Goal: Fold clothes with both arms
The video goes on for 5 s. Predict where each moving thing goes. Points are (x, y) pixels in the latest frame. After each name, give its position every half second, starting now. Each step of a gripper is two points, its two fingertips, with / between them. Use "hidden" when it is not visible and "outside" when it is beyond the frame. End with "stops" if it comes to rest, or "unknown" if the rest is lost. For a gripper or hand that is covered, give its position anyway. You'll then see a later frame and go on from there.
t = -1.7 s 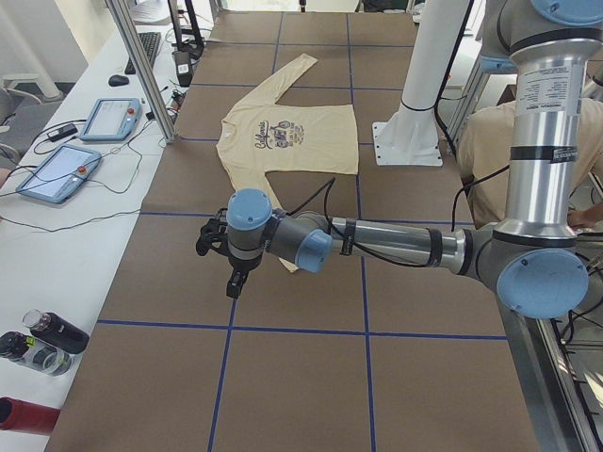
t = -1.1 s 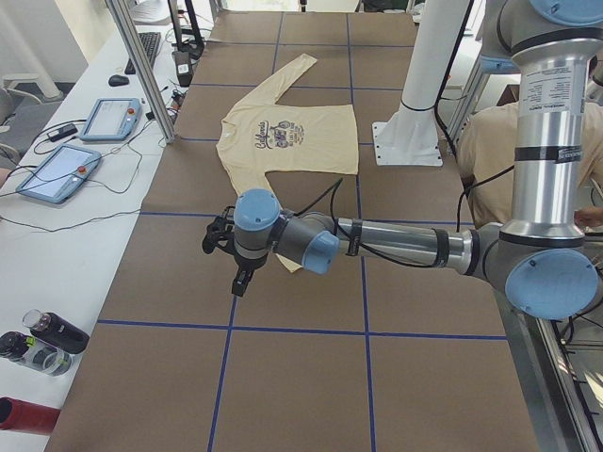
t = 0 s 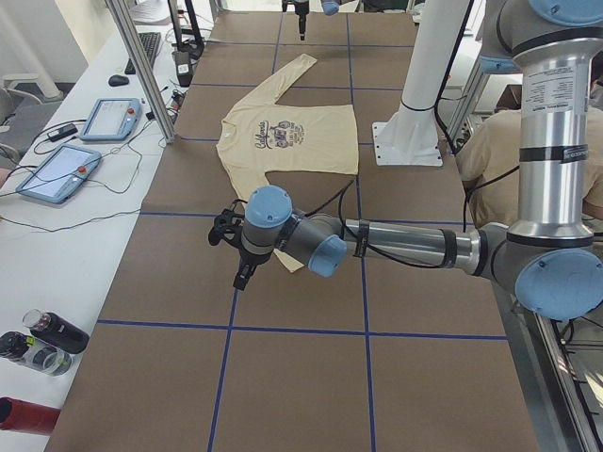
robot's left gripper: (242, 283)/(257, 255) (241, 282)/(256, 254) (241, 281)/(256, 253) (241, 281)/(257, 253) (242, 282)/(257, 253) (241, 281)/(257, 253) (241, 280)/(256, 252) (240, 273)/(256, 245) (237, 261)/(254, 235) stops
robot's right gripper: (304, 41)/(305, 33) (305, 51)/(306, 44) (305, 54)/(307, 47) (302, 57)/(304, 50) (303, 58)/(305, 51) (304, 58)/(306, 52) (306, 56)/(306, 56) (298, 52)/(298, 52) (278, 66)/(278, 66) (261, 83)/(261, 83) (249, 103)/(249, 103)

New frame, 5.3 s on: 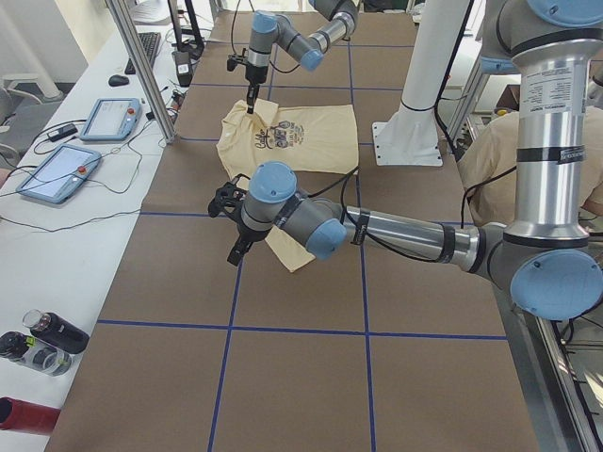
robot's left gripper: (236, 259)/(254, 233) (236, 259)/(254, 233) (237, 259)/(254, 233) (237, 258)/(255, 232) (238, 258)/(255, 231) (238, 257)/(256, 231) (239, 256)/(256, 230) (250, 251)/(264, 224) (269, 252)/(278, 226) (274, 269)/(281, 246) (280, 276)/(285, 257)
robot's right gripper: (251, 114)/(251, 113) (259, 129)/(259, 129) (261, 138)/(261, 137) (259, 141)/(259, 140) (261, 145)/(261, 145) (261, 149)/(261, 148) (260, 153)/(260, 147) (260, 152)/(261, 139) (259, 128)/(263, 117) (268, 97)/(272, 88) (271, 82)/(275, 73)

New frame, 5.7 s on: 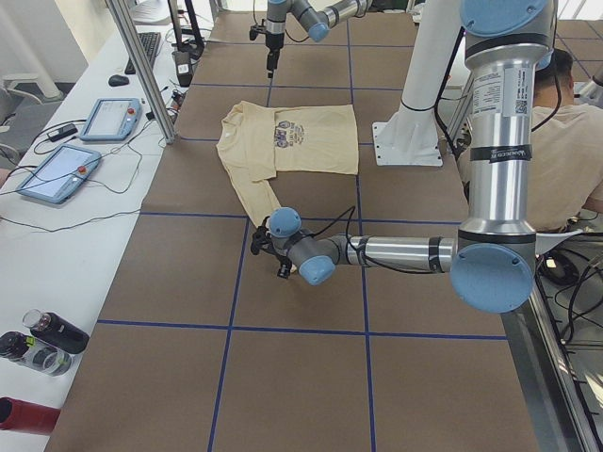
pale yellow long-sleeve shirt: (280, 150) (280, 150) (280, 150) (280, 149) (280, 148) (281, 144) (282, 141) stops
robot's left gripper: (287, 273)/(292, 258) (289, 273)/(292, 265) (290, 273)/(292, 268) (290, 251)/(290, 251) (265, 190)/(265, 190) (265, 123)/(265, 123) (275, 89)/(275, 89) (283, 82)/(283, 82) (282, 81)/(282, 81) (274, 82)/(274, 82) (272, 82)/(272, 82)
robot's right gripper: (271, 78)/(275, 70) (271, 78)/(275, 69) (271, 78)/(275, 69) (271, 75)/(275, 67) (271, 68)/(275, 60) (271, 66)/(276, 58) (271, 65)/(275, 57) (271, 65)/(275, 57) (270, 65)/(275, 56) (269, 55)/(274, 47) (270, 51)/(274, 43)

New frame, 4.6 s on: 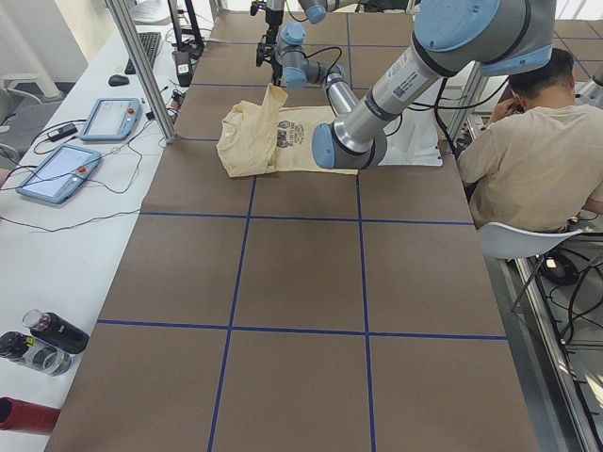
robot's left gripper: (274, 82)/(274, 82) (272, 82)/(272, 82) (270, 80)/(270, 80) (266, 83)/(267, 71) (264, 101)/(266, 81) (275, 115)/(281, 95) (282, 132)/(289, 111) (286, 128)/(291, 107) stops
robot's right gripper: (270, 54)/(274, 46) (270, 51)/(274, 42) (271, 50)/(275, 41) (272, 50)/(276, 41) (279, 58)/(285, 50) (295, 75)/(306, 69) (318, 88)/(330, 82) (336, 99)/(348, 94) (344, 104)/(355, 98) (347, 106)/(357, 100) (348, 108)/(358, 102)

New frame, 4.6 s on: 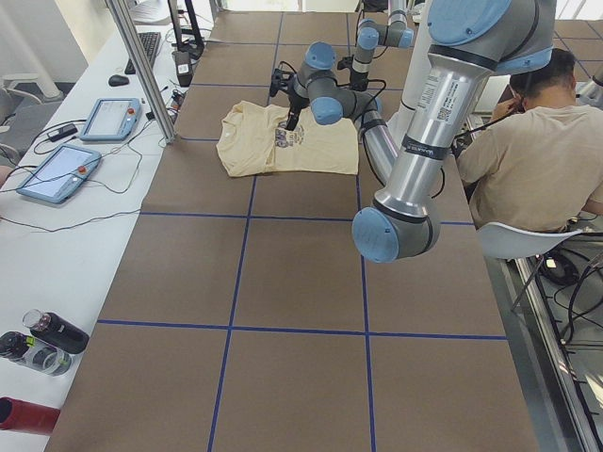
robot's left gripper: (287, 129)/(292, 108) (287, 129)/(293, 108) (288, 130)/(293, 109) (288, 131)/(293, 110) (287, 131)/(292, 110) (287, 131)/(292, 110) (288, 131)/(293, 110) (305, 136)/(305, 115) (336, 151)/(332, 131) (349, 154)/(343, 137) (357, 159)/(350, 144)
robot's right gripper: (347, 107)/(358, 100) (348, 108)/(358, 102) (351, 108)/(355, 105) (350, 107)/(354, 105) (351, 106)/(353, 105) (352, 106)/(352, 106) (352, 104)/(352, 104) (354, 99)/(354, 99) (357, 97)/(357, 97) (351, 93)/(351, 93) (348, 88)/(348, 88)

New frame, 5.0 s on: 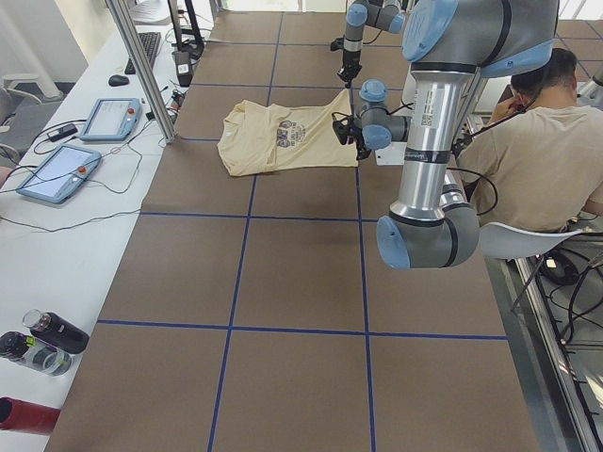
robot's left gripper: (357, 159)/(350, 144) (360, 160)/(353, 148) (359, 163)/(352, 152) (359, 166)/(352, 157) (359, 167)/(352, 158) (358, 168)/(352, 160) (358, 167)/(353, 161) (356, 163)/(356, 163) (364, 152)/(364, 152) (370, 140)/(370, 140) (339, 131)/(339, 131)
robot's right gripper: (348, 88)/(348, 88) (349, 88)/(349, 88) (349, 88)/(349, 88) (350, 89)/(350, 89) (350, 89)/(350, 89) (350, 89)/(350, 89) (350, 89)/(350, 89) (350, 89)/(350, 89) (359, 85)/(359, 85) (371, 75)/(371, 75) (351, 72)/(351, 72)

